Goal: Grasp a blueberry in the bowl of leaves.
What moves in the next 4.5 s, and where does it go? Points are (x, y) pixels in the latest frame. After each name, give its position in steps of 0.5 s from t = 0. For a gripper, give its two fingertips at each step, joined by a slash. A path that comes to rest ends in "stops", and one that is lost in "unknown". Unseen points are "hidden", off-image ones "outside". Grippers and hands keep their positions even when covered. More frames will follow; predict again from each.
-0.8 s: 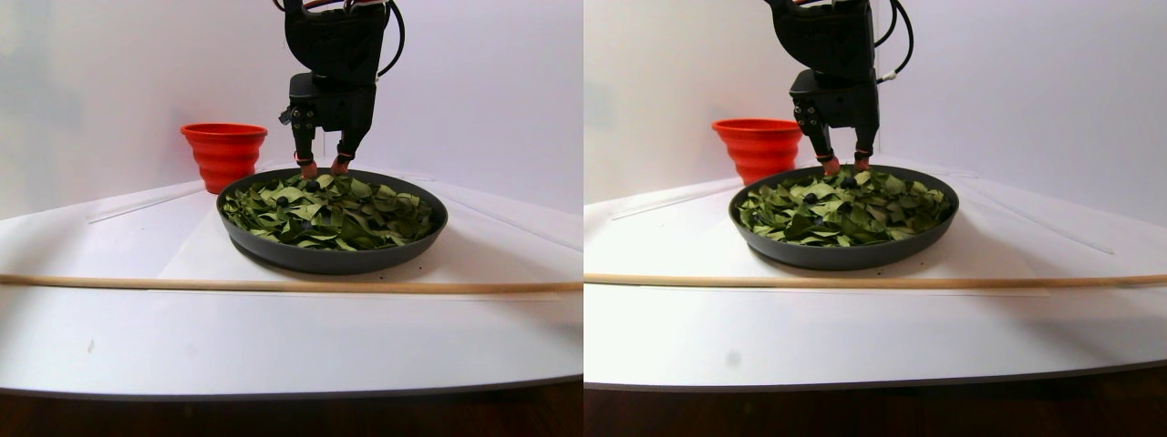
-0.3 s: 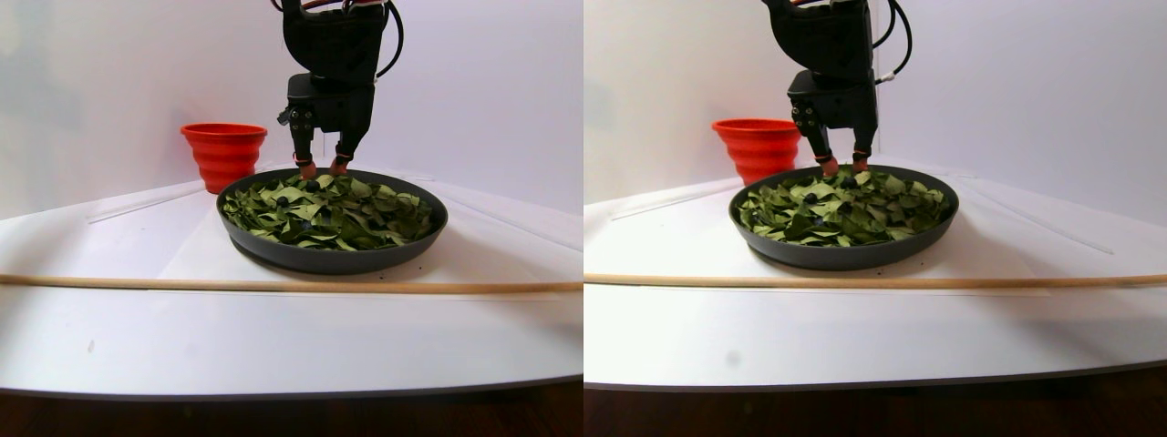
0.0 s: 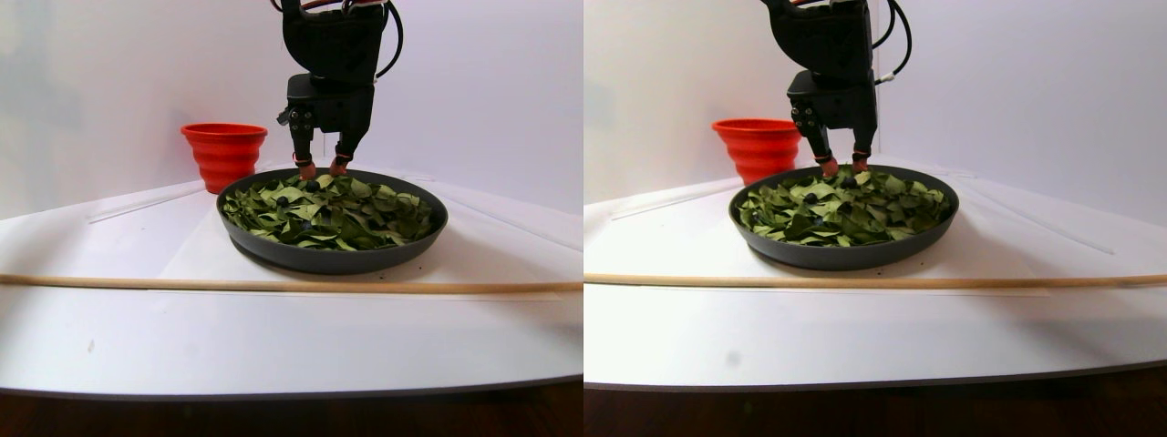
black gripper with red fingertips: (308, 178)/(337, 175) (303, 178)/(332, 177) (294, 183)/(324, 180) (285, 187)/(315, 184) (279, 191)/(307, 188) (273, 196)/(303, 194) stops

